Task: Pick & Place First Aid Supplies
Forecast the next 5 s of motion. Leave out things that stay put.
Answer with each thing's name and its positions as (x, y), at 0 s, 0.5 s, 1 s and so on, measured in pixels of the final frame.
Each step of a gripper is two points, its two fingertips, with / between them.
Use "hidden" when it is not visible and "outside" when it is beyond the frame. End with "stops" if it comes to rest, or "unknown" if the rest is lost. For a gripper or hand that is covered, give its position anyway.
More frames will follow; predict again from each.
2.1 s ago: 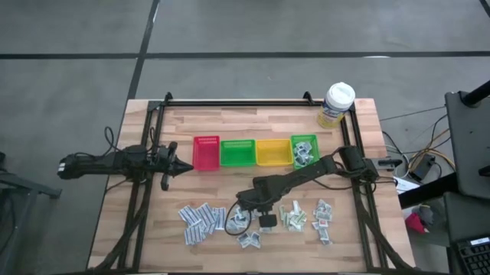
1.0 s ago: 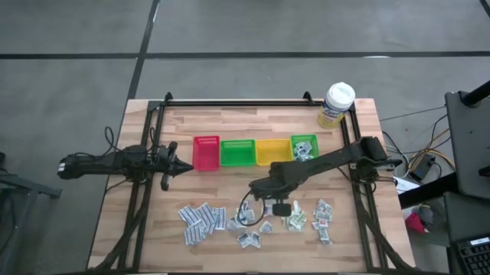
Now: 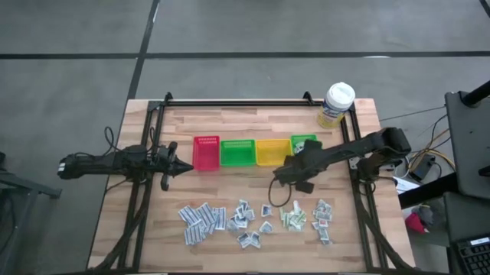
robot's right gripper: (308, 165)/(308, 165) (313, 148)/(313, 147) (315, 147)/(316, 147) (308, 146)/(308, 146) (307, 151)/(307, 151) (305, 151)/(305, 151) (300, 149)/(304, 147) (295, 157)/(298, 155) (281, 188)/(283, 185) (269, 213)/(269, 209) (266, 218)/(266, 211)

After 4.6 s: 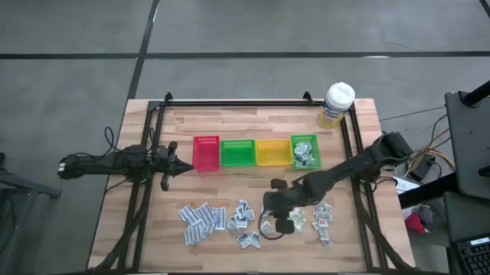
robot's right gripper: (269, 216)/(269, 212) (265, 216)/(265, 209) (269, 207)/(272, 201) (268, 210)/(272, 203) (269, 208)/(272, 202) (270, 205)/(271, 202) (271, 202)/(271, 201) (271, 202)/(271, 201) (268, 199)/(268, 198) (279, 172)/(279, 171) (301, 150)/(302, 149)

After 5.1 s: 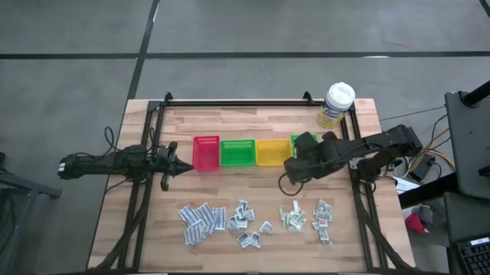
robot's right gripper: (304, 148)/(305, 148) (314, 146)/(315, 145) (313, 147)/(314, 147) (309, 149)/(309, 149) (307, 149)/(309, 148) (304, 155)/(309, 151) (288, 172)/(291, 168) (263, 194)/(263, 191) (259, 206)/(258, 201) (248, 220)/(247, 215) (252, 226)/(251, 222)

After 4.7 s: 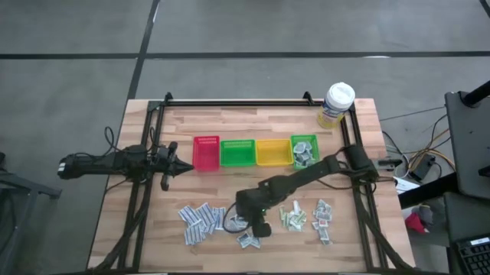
robot's right gripper: (247, 227)/(246, 223) (251, 223)/(250, 220) (256, 218)/(255, 215) (254, 216)/(253, 213) (252, 215)/(250, 210) (250, 213)/(249, 207) (250, 216)/(248, 210) (249, 214)/(247, 208) (248, 211)/(248, 209) (254, 208)/(254, 207) (277, 193)/(276, 192)

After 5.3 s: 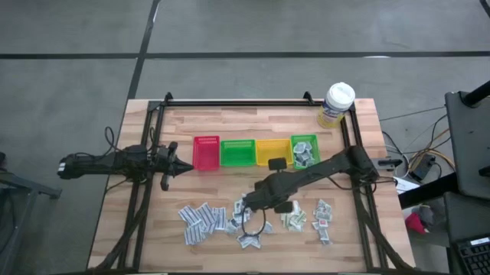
robot's right gripper: (280, 182)/(280, 180) (302, 160)/(303, 159) (306, 153)/(307, 152) (305, 157)/(305, 156) (305, 160)/(306, 157) (304, 159)/(307, 154) (293, 172)/(294, 166) (281, 207)/(281, 200) (278, 221)/(276, 215) (275, 231)/(275, 225) (270, 237)/(269, 231)

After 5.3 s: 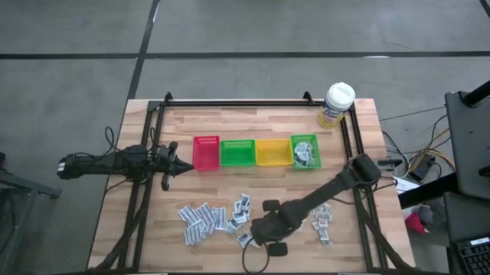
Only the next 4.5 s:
robot's right gripper: (269, 235)/(268, 229) (269, 229)/(268, 224) (269, 225)/(269, 222) (270, 223)/(270, 222) (270, 219)/(270, 219) (271, 214)/(271, 214) (270, 213)/(270, 213) (281, 200)/(281, 199) (297, 184)/(297, 184) (310, 164)/(310, 164)

